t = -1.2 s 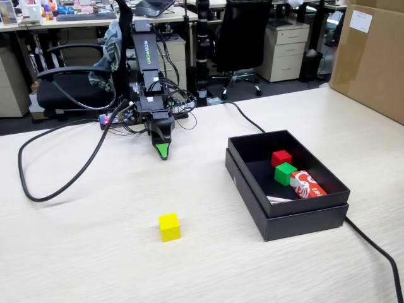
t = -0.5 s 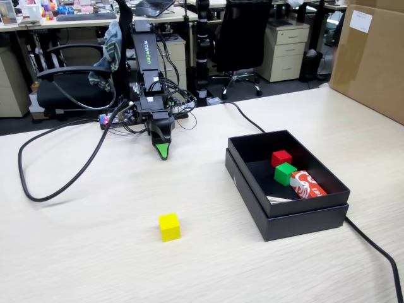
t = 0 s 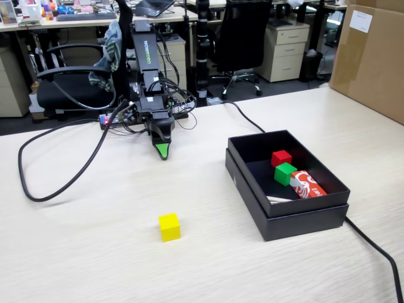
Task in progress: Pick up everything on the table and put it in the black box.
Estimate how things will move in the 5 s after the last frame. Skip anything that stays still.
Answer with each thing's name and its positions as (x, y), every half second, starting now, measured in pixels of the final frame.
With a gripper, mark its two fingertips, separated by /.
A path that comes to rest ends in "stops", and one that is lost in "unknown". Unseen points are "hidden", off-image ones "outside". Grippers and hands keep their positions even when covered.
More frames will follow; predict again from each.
yellow cube: (169, 227) (169, 227) (169, 227) (169, 227) (169, 227) (169, 227) (169, 227) (169, 221) (204, 161) (239, 135) (257, 155)
robot gripper: (164, 159)/(165, 143) (164, 159)/(165, 143) (164, 159)/(165, 143) (165, 149)/(166, 135) (166, 149)/(169, 143) (167, 197)/(170, 205) (168, 217)/(171, 234) (167, 220)/(170, 234) (201, 166)/(211, 171) (234, 140)/(249, 142) (251, 158)/(268, 160)

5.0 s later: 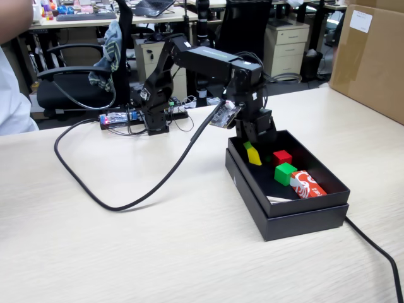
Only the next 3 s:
yellow cube: (257, 155) (252, 167) (255, 170) stops
robot gripper: (251, 158)/(268, 160) (247, 170)/(259, 177) (252, 146)/(283, 141) (202, 135)/(219, 125) (171, 147)/(178, 136) (168, 155)/(171, 140) (165, 158)/(167, 142)

